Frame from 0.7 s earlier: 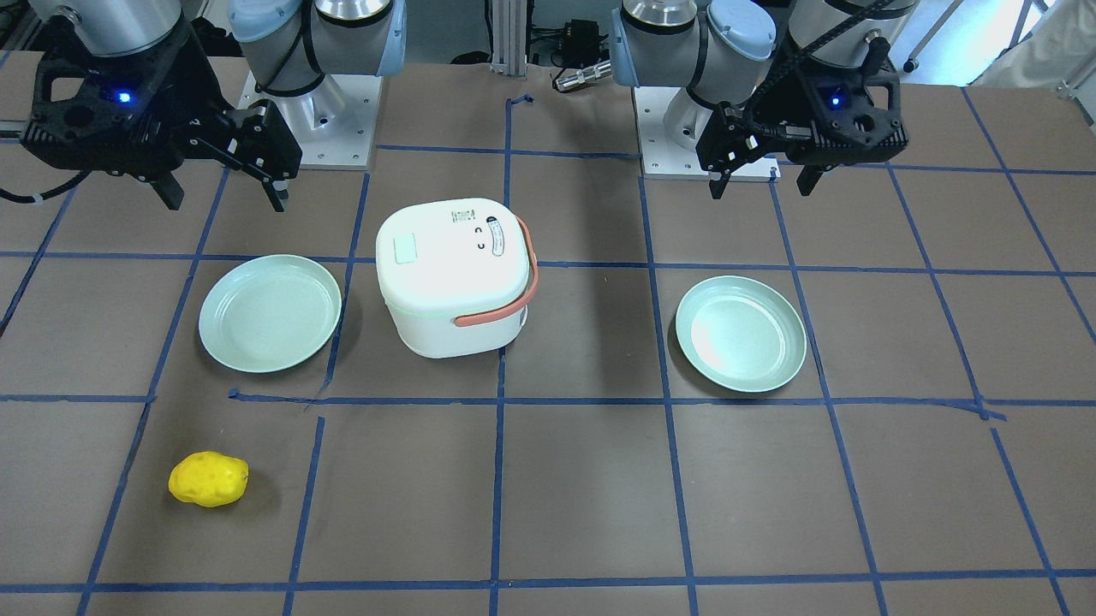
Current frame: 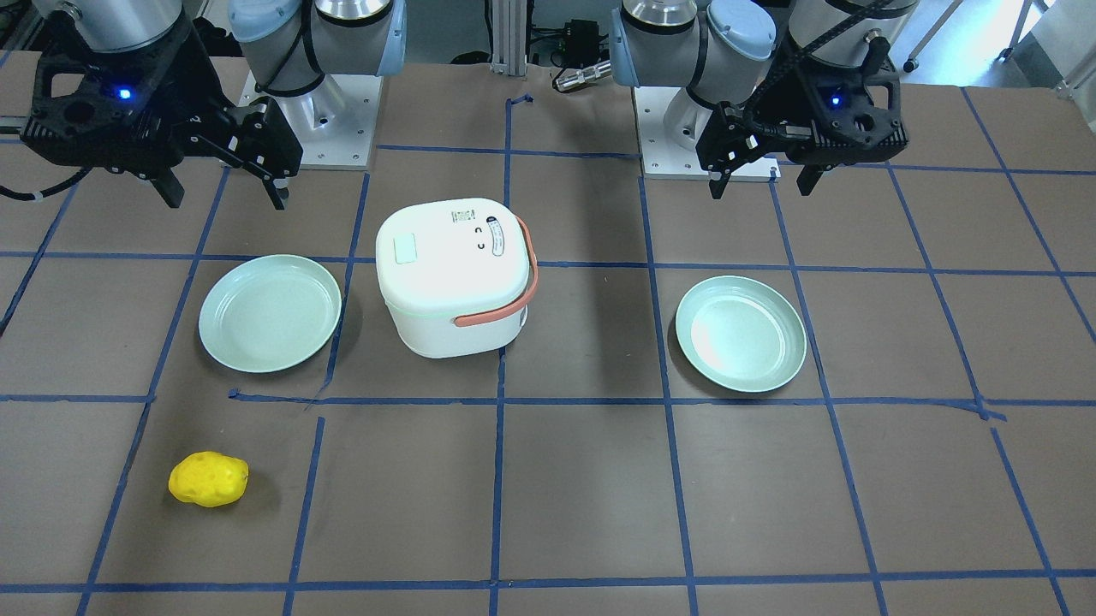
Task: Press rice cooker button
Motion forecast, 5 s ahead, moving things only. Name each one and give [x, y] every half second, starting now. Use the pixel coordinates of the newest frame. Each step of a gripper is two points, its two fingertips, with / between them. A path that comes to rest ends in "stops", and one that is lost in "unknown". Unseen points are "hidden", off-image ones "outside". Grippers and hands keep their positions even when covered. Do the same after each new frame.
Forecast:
robot's right gripper: [279, 203]/[182, 200] [279, 207]/[184, 204] [264, 212]/[215, 211] [292, 210]/[292, 210] [360, 210]/[360, 210] [388, 235]/[388, 235] [405, 246]/[405, 246] [399, 251]/[399, 251] [406, 243]/[367, 241] [342, 230]/[252, 225] [262, 232]/[162, 235]

